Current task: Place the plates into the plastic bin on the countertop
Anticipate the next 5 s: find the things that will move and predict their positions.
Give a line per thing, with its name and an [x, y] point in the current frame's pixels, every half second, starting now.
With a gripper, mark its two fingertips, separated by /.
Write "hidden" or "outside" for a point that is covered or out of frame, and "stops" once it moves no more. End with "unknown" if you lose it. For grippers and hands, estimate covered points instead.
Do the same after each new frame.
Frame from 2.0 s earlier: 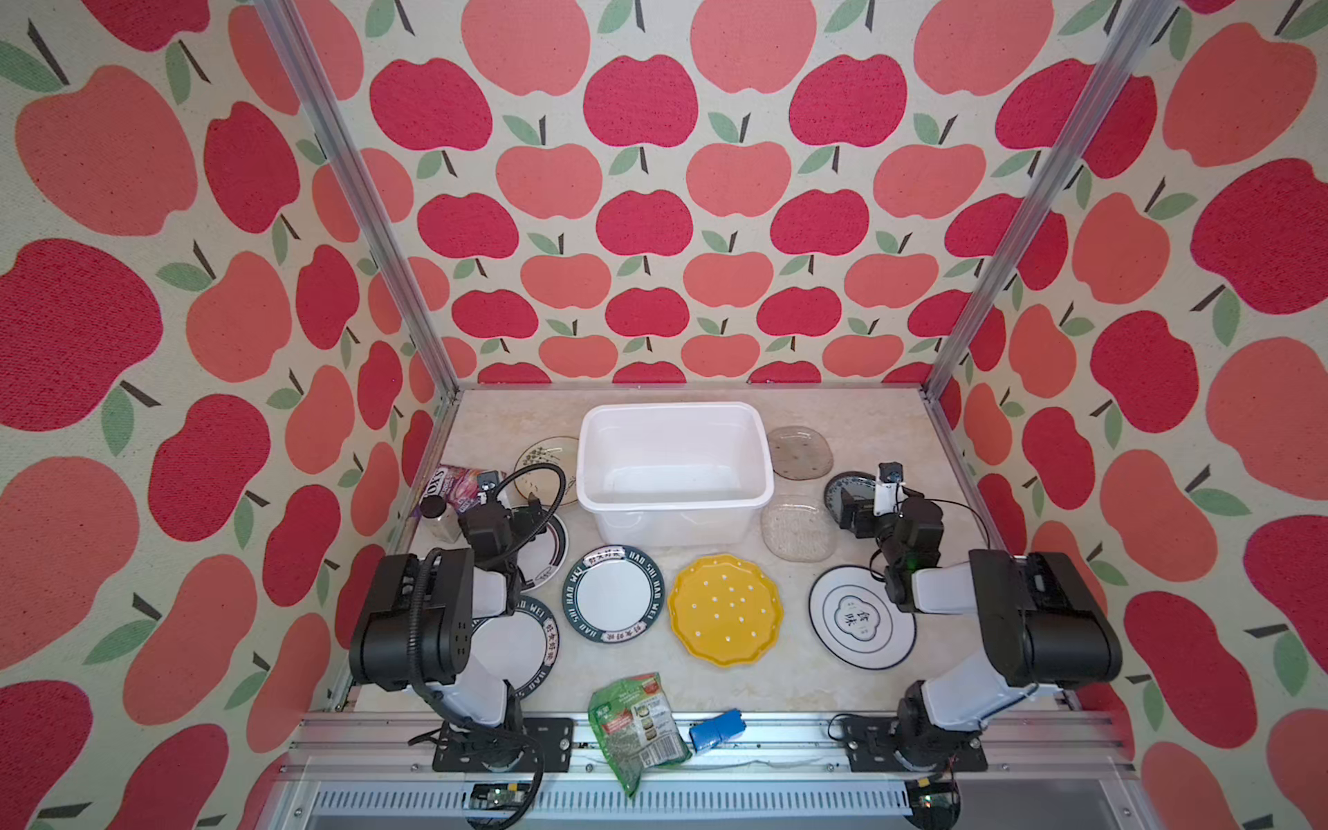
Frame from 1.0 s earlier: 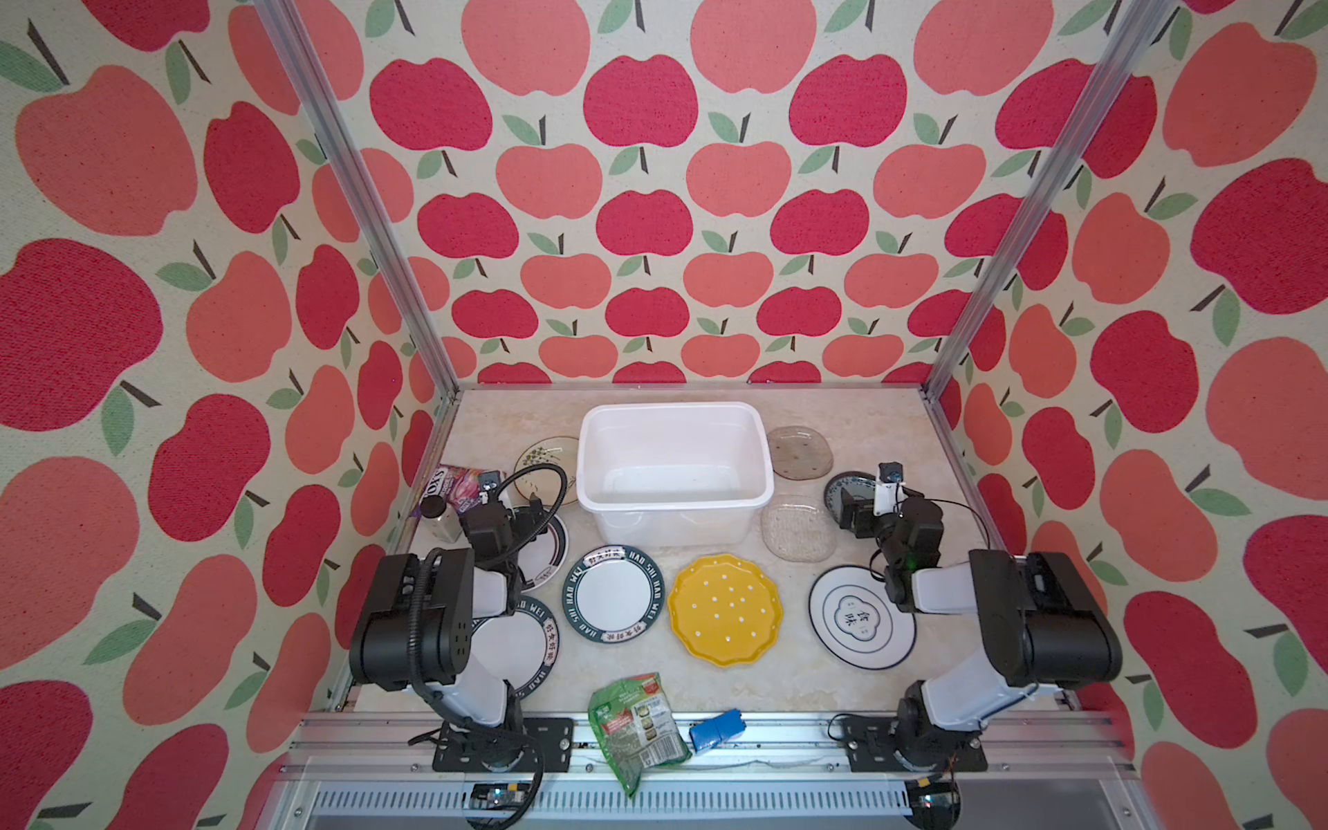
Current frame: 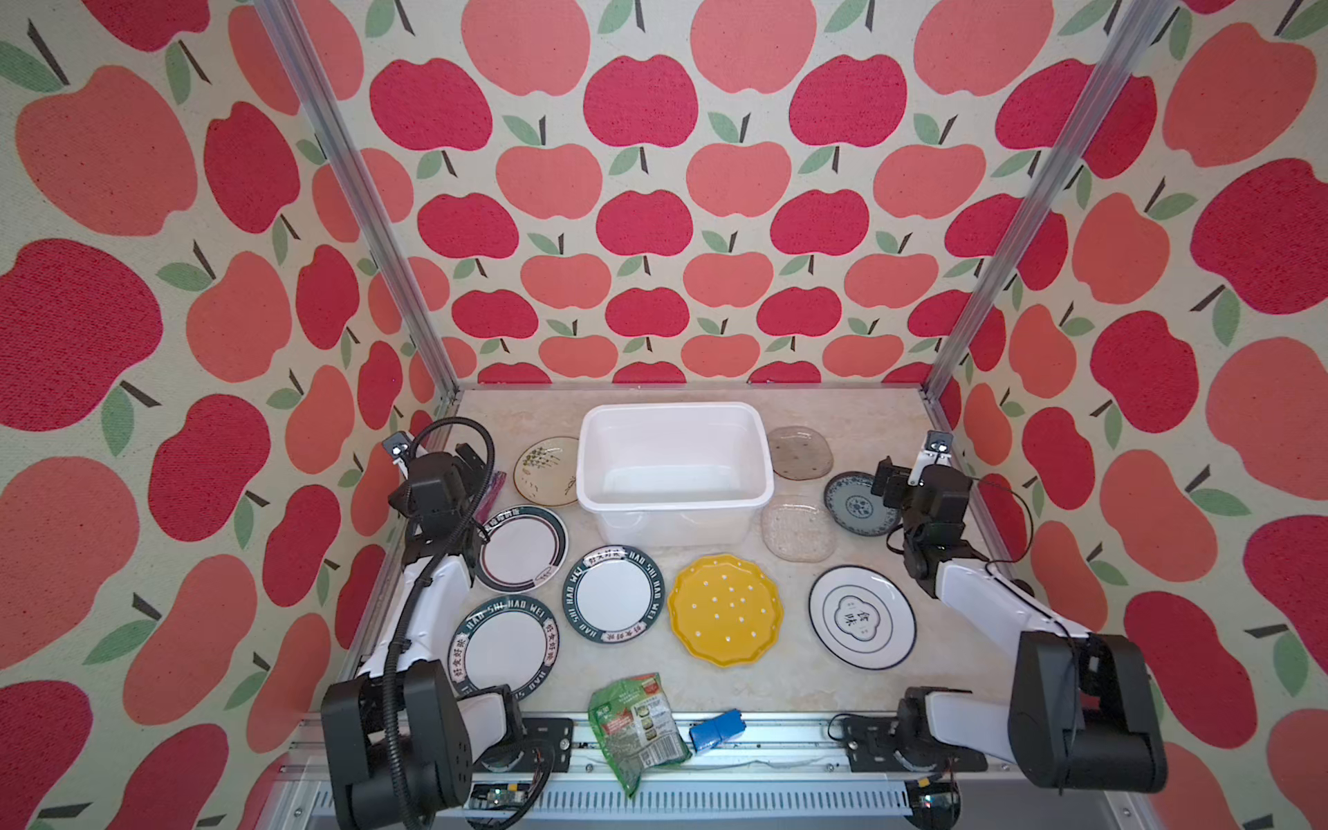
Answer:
yellow dotted plate: [724, 608] [724, 608] [724, 608] [724, 608] [724, 608] [724, 608] [722, 610] [717, 615] [732, 615] [745, 556] [725, 469]
robot's left gripper: [412, 481]/[460, 449] [443, 511]/[490, 476] [462, 530]/[511, 496] [544, 574]/[587, 554] [616, 575]/[659, 570] [635, 569]/[678, 568] [637, 578]/[680, 580] [638, 575]/[682, 577] [638, 574]/[681, 577] [588, 522]/[632, 514] [553, 493]/[593, 473]
robot's right gripper: [888, 460]/[944, 470] [848, 486]/[906, 491] [815, 505]/[874, 505] [759, 558]/[806, 547] [772, 604]/[795, 602] [769, 619]/[790, 621] [765, 619]/[778, 622] [765, 612]/[767, 612] [787, 614]/[789, 615] [807, 554]/[809, 555] [778, 458]/[779, 458]

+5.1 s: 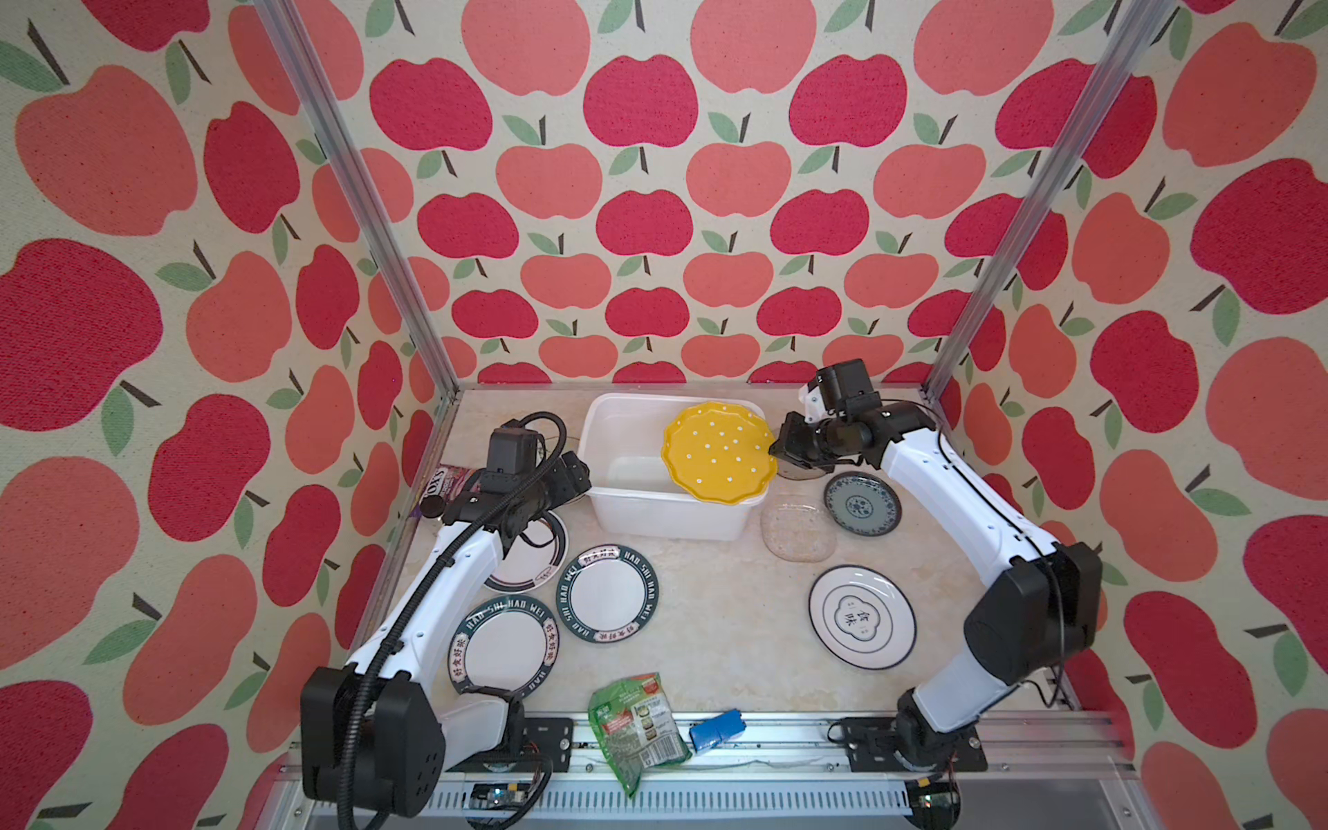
yellow dotted plate: [720, 450] [701, 432] [664, 450] [663, 457] [662, 465] [666, 477] stops
robot's left gripper: [548, 490]/[587, 469] [560, 476]/[592, 461] [578, 468]/[603, 457] [585, 469]/[611, 459] [580, 472]/[613, 461] [578, 474]/[614, 463] [574, 450]/[622, 441] [554, 464]/[607, 457] [537, 520]/[588, 503] [540, 532]/[583, 509] [549, 555]/[591, 531]
robot's right gripper: [771, 449]/[772, 450] [748, 428]/[750, 428] [712, 435]/[714, 436] [705, 448]/[707, 449] [704, 449]/[707, 449] [703, 449]/[713, 450] [739, 368]/[762, 369] [781, 481]/[806, 482] [772, 523]/[795, 526] [738, 552]/[759, 556] [695, 578]/[713, 582]

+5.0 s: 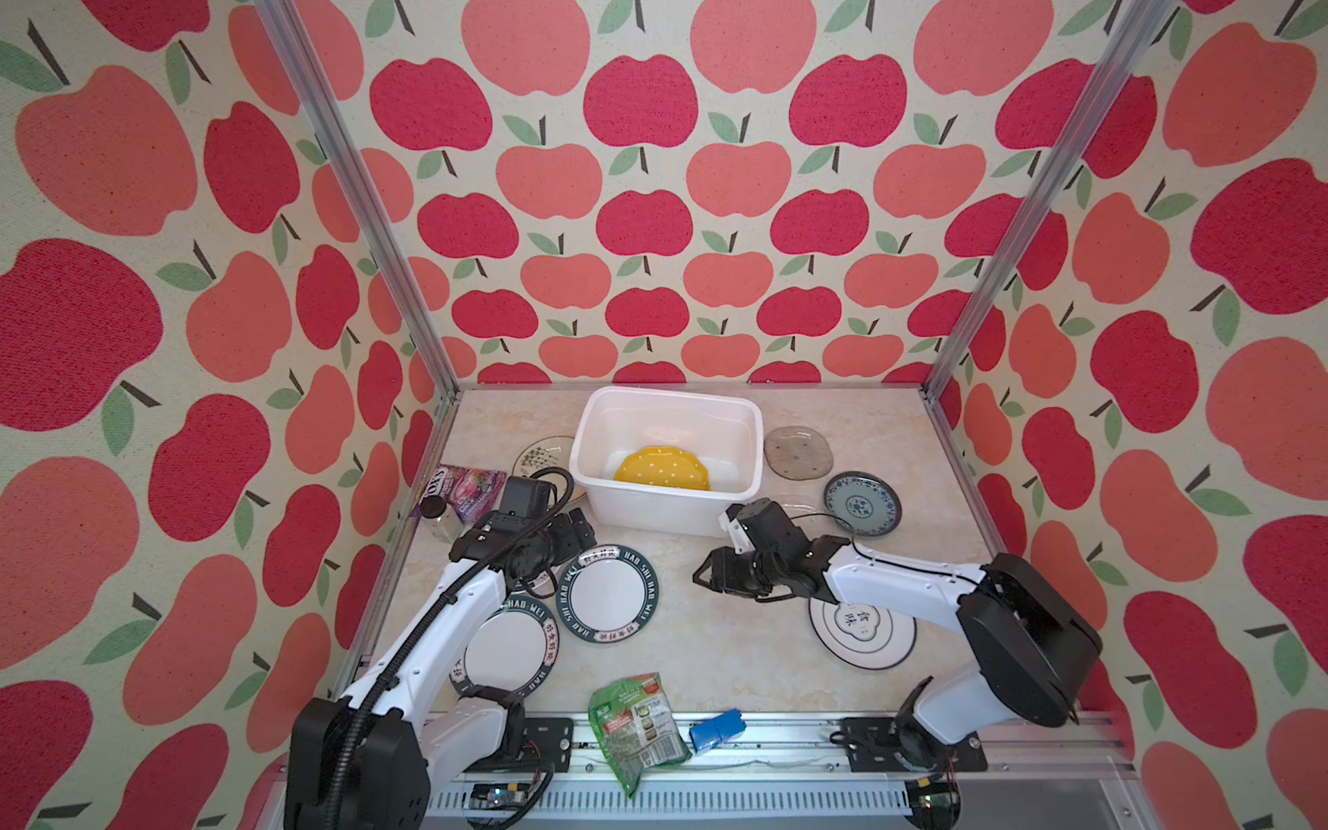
white plate with green lettered rim: [608, 593] [608, 593] [608, 593] [608, 593] [606, 593] [611, 593] [636, 580] [650, 510] [664, 440] [674, 414] [678, 452]
robot's left gripper: [549, 555]/[591, 531] [557, 556]/[599, 534] [566, 566]/[609, 546] [564, 571]/[607, 551] [563, 570]/[605, 550] [559, 570]/[601, 551] [545, 533]/[591, 515] [537, 462]/[582, 441] [548, 432]/[590, 410] [552, 431]/[593, 408] [547, 421]/[589, 398]
robot's right gripper: [695, 578]/[713, 582] [714, 576]/[731, 583] [695, 591]/[708, 598] [652, 592]/[660, 600] [644, 591]/[651, 598] [645, 593]/[646, 594] [691, 596]/[693, 597] [756, 420]/[757, 421] [718, 397]/[720, 398] [709, 420]/[711, 421] [708, 442]/[710, 442]

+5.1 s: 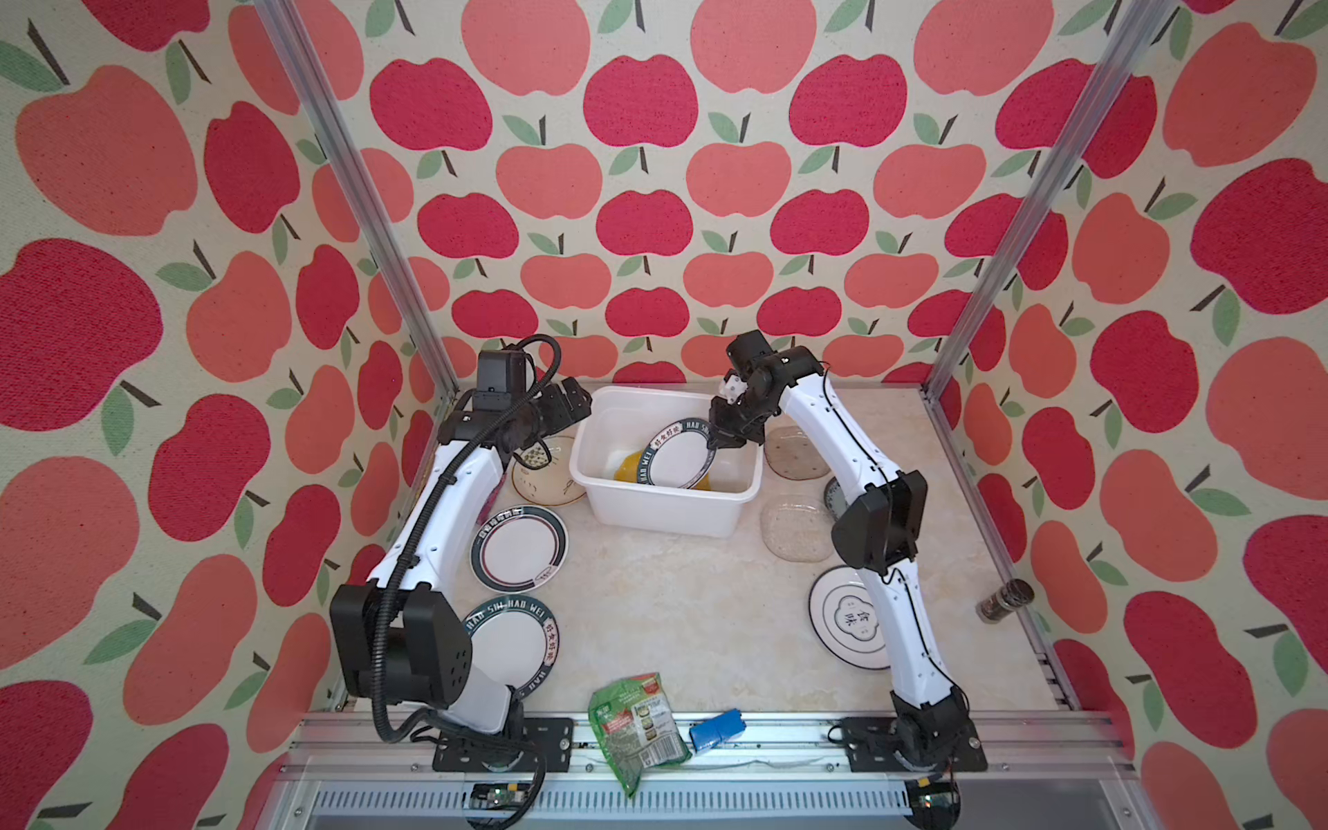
white plate with green lettered rim: [678, 456] [677, 466] [662, 477] stops
robot's left gripper: [548, 420]/[589, 398] [546, 414]/[588, 391] [539, 402]/[579, 377] [531, 407]/[572, 382] [529, 476]/[572, 452] [658, 552]/[702, 555] [766, 552]/[803, 559] [786, 582]/[817, 587] [797, 596]/[825, 600] [814, 596]/[834, 598] [812, 600]/[824, 602]
robot's right gripper: [709, 445]/[711, 446] [713, 449]/[718, 450] [716, 441]/[726, 444] [727, 357]/[739, 363] [719, 397]/[736, 399] [777, 478]/[794, 481] [821, 477]/[837, 481] [836, 477]/[849, 483] [835, 479]/[848, 485] [840, 484]/[852, 489] [842, 489]/[855, 494]

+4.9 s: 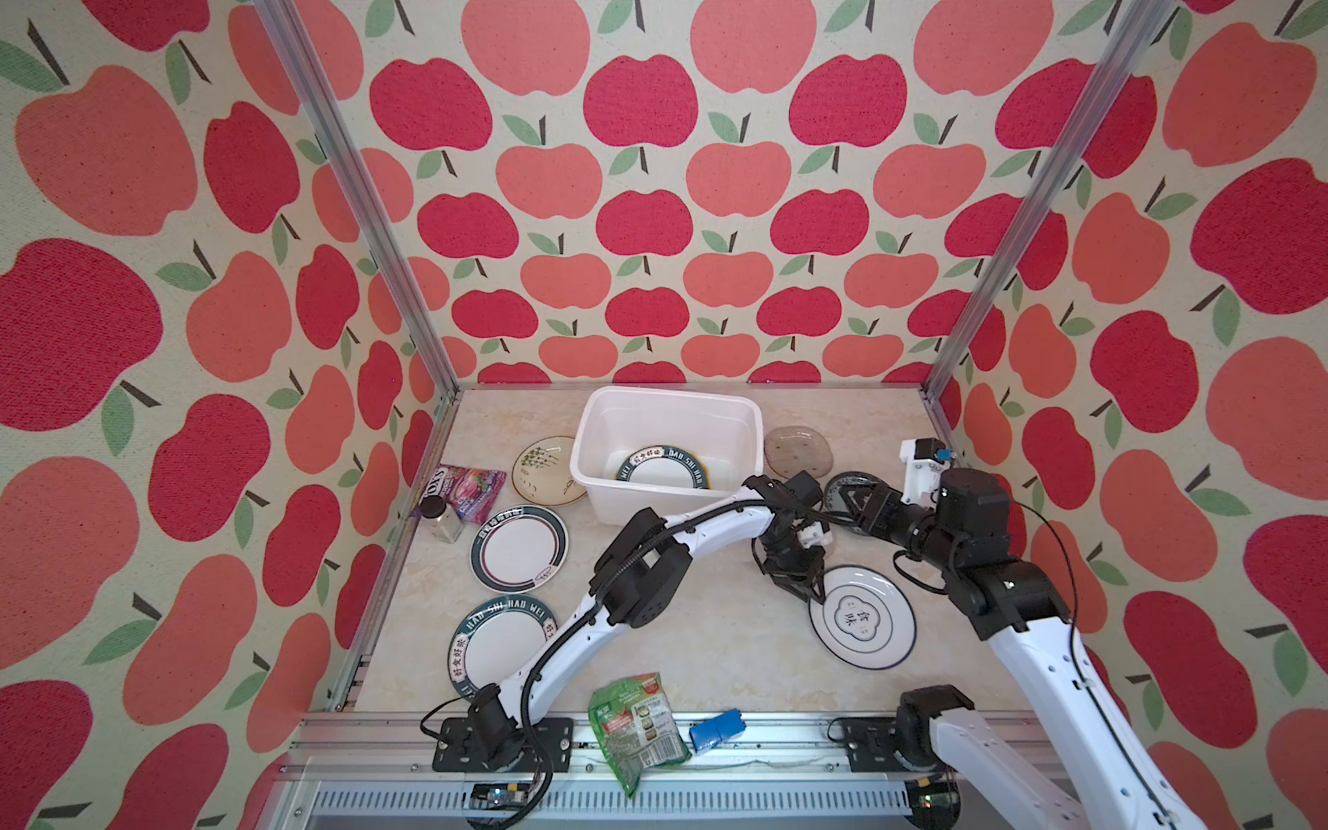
white plate with thin black rim: [861, 616] [863, 618] [861, 622] [834, 581] [836, 560] [832, 539] [811, 475] [798, 446] [777, 430] [722, 391] [669, 361]
robot's left gripper: [812, 600]/[825, 601] [815, 599]/[820, 600] [816, 597]/[817, 597] [785, 560]/[787, 560] [783, 546]/[784, 546] [779, 528]/[780, 528] [758, 473]/[759, 472] [748, 451]/[749, 451] [730, 447]/[732, 445] [624, 398]/[659, 374] [576, 413]/[614, 387]
robot's right gripper: [842, 488]/[855, 494] [843, 490]/[855, 495] [845, 489]/[858, 495] [865, 474]/[879, 482] [867, 471]/[881, 479] [866, 492]/[886, 502] [877, 481]/[897, 490] [849, 456]/[861, 465] [813, 445]/[814, 446] [743, 384]/[744, 386] [692, 358]/[693, 360]

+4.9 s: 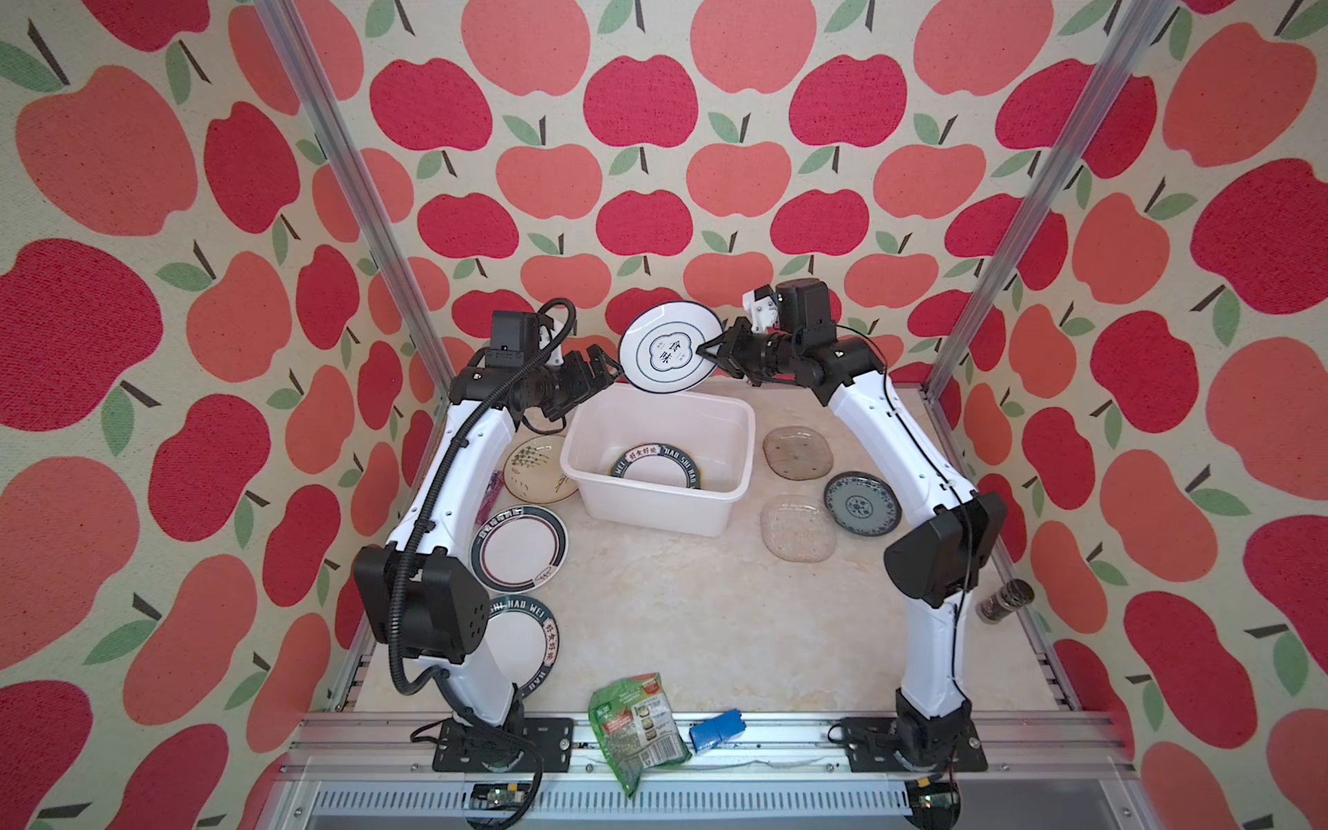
white plate with thin black rim: [672, 349] [659, 409] [656, 438] [656, 442] [656, 454] [656, 467] [656, 470] [657, 472] [664, 471] stops
robot's left gripper: [583, 395]/[622, 370] [557, 417]/[594, 388] [552, 426]/[588, 395] [548, 424]/[583, 393] [541, 426]/[575, 393] stops
robot's right gripper: [699, 350]/[700, 352] [682, 413]/[683, 415] [678, 435]/[680, 437] [678, 436]/[680, 437] [681, 438]/[683, 439] [678, 460]/[680, 462] [671, 458]/[680, 463] [682, 466]/[691, 472] [687, 467]/[697, 473] [690, 451]/[706, 463] [698, 444]/[714, 455]

